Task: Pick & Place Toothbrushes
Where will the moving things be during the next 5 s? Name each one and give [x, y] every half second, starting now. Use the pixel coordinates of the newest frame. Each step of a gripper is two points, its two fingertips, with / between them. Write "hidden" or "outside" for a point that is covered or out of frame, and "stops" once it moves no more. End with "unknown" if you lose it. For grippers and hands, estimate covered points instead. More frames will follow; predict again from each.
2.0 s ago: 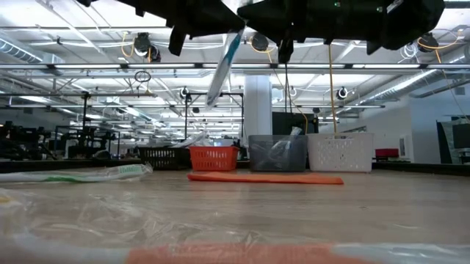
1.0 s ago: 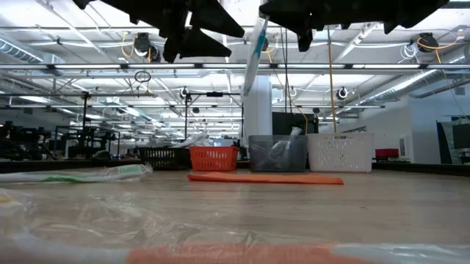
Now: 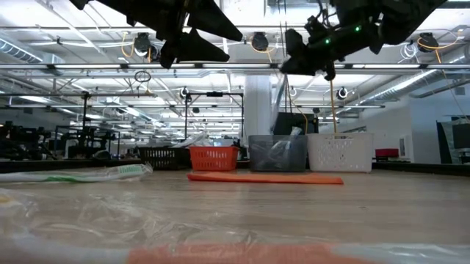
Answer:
blue and white wrapped toothbrush: [279, 98] [288, 119] [293, 129] [295, 133] [292, 138] [288, 145] [285, 150] stops
green and white wrapped toothbrush: [72, 175] [72, 175] [72, 175] [72, 175] [72, 175] [72, 175] [72, 175] [72, 175] [72, 175] [73, 175] [88, 163]
robot's left gripper: [230, 57]/[241, 38] [230, 58]/[241, 39] [229, 59]/[241, 40] [229, 59]/[240, 41] [229, 59]/[240, 41] [219, 75]/[230, 60] [158, 126]/[163, 119] [115, 145]/[119, 145] [98, 177]/[99, 185] [95, 183]/[95, 185] [99, 182]/[99, 182]
robot's right gripper: [281, 70]/[282, 70] [287, 96]/[288, 97] [292, 108]/[293, 108] [292, 109]/[294, 110] [288, 108]/[297, 111] [285, 109]/[296, 114] [271, 96]/[278, 106] [266, 56]/[267, 74] [271, 28]/[267, 51] stops

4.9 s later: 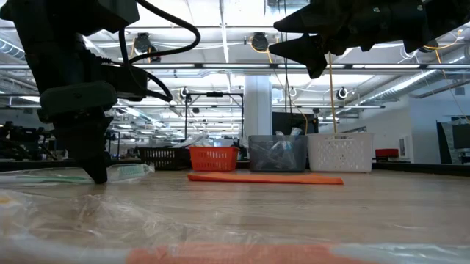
green and white wrapped toothbrush: [74, 175] [145, 119] [197, 77] [218, 54] [240, 31] [242, 32] [254, 42] [274, 52] [272, 65] stops
robot's left gripper: [98, 184]/[98, 184] [155, 142]/[156, 142] [244, 35]/[244, 35] outside outside outside [250, 13]/[250, 11] [236, 39]/[238, 34] [231, 52]/[240, 38] [251, 61]/[264, 46] [265, 59]/[277, 40]
robot's right gripper: [273, 29]/[269, 49] [273, 30]/[269, 50] [275, 27]/[270, 48] [269, 7]/[265, 31] [239, 7]/[237, 30] [230, 30]/[230, 33] [242, 42]/[243, 45] [265, 58]/[266, 60] [263, 75]/[263, 78] stops

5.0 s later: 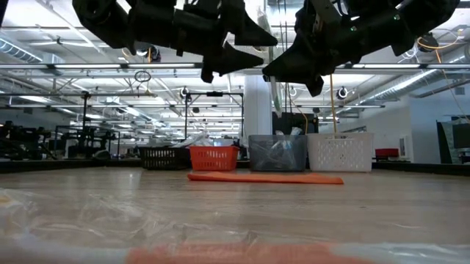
green and white wrapped toothbrush: [272, 64] [272, 65] [275, 72] [254, 89] [235, 102] [215, 115] [213, 124] [212, 132] [210, 137] [207, 141] [206, 144]
robot's left gripper: [265, 59]/[277, 40] [272, 51]/[273, 48] [270, 54]/[270, 54] [258, 76]/[258, 76] [236, 101]/[236, 101] [218, 102]/[218, 102] [214, 113]/[214, 113] [214, 126]/[214, 126] [207, 132]/[212, 130] [201, 131]/[216, 127] [147, 139]/[153, 137]
robot's right gripper: [263, 75]/[264, 78] [263, 75]/[264, 78] [265, 78]/[266, 84] [275, 95]/[279, 108] [283, 100]/[285, 113] [285, 102]/[287, 115] [283, 97]/[285, 111] stops

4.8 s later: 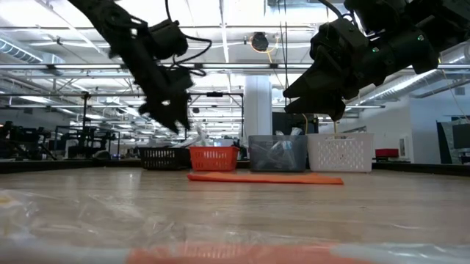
green and white wrapped toothbrush: hidden hidden hidden hidden hidden [13, 180] [59, 85] [154, 36] [204, 19] [214, 17] [213, 21]
robot's left gripper: [184, 133]/[195, 129] [104, 138]/[95, 137] outside outside outside outside outside [143, 57]/[143, 57] [197, 41]/[197, 41] [209, 39]/[209, 38] [210, 32]/[210, 31]
robot's right gripper: [283, 97]/[285, 111] [283, 97]/[285, 111] [283, 97]/[285, 111] [283, 97]/[285, 111] [283, 97]/[285, 111] [283, 97]/[285, 111] [283, 96]/[285, 110] [277, 50]/[274, 68] outside/[263, 16] outside/[219, 14] [208, 9]/[208, 11]

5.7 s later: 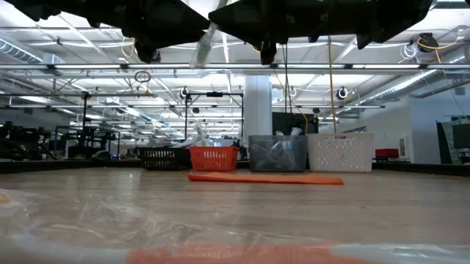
green and white wrapped toothbrush: [213, 25] [226, 50] [231, 73] [228, 90] [226, 101] [224, 113] [220, 125] [214, 136] [209, 144] stops
robot's left gripper: [208, 35]/[209, 26] [200, 29]/[200, 4] [188, 49]/[185, 30] [188, 49]/[186, 30] [188, 50]/[186, 32] [188, 49]/[186, 31] [188, 49]/[186, 31] [188, 49]/[186, 31] [177, 62]/[168, 43] [162, 92]/[135, 61] [78, 196]/outside
robot's right gripper: [209, 21]/[210, 22] [224, 46]/[225, 48] [231, 73]/[231, 74] [225, 101]/[226, 101] [219, 120]/[220, 120] [222, 122]/[222, 122] [223, 128]/[226, 128] [217, 125]/[226, 127] [204, 121]/[213, 125] [201, 123]/[209, 127] [204, 130]/[213, 134]

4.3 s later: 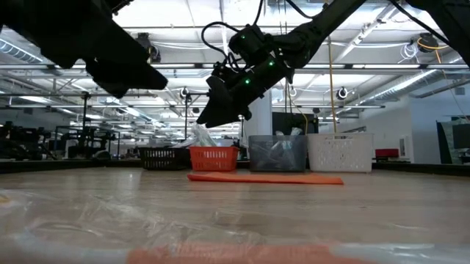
orange and white wrapped toothbrush: [224, 251] [228, 250] [231, 249] [236, 231] [211, 165] [169, 115] [173, 134] [182, 132] [190, 133] [196, 136] [208, 137]
robot's left gripper: [161, 85]/[143, 63] [110, 139]/[37, 103] [16, 232]/outside outside [78, 153]/[77, 153] [94, 114]/[94, 114] [107, 125]/[107, 125] [115, 124]/[115, 124] [129, 118]/[129, 118] [134, 115]/[135, 116] [135, 111]/[137, 114]
robot's right gripper: [200, 121]/[208, 125] [205, 130]/[213, 134] [205, 130]/[214, 135] [202, 131]/[211, 135] [203, 132]/[212, 136] [192, 118]/[199, 127] [177, 97]/[178, 110] [182, 119]/[184, 124] [194, 135]/[196, 134] [204, 142]/[204, 142] [215, 149]/[215, 149]

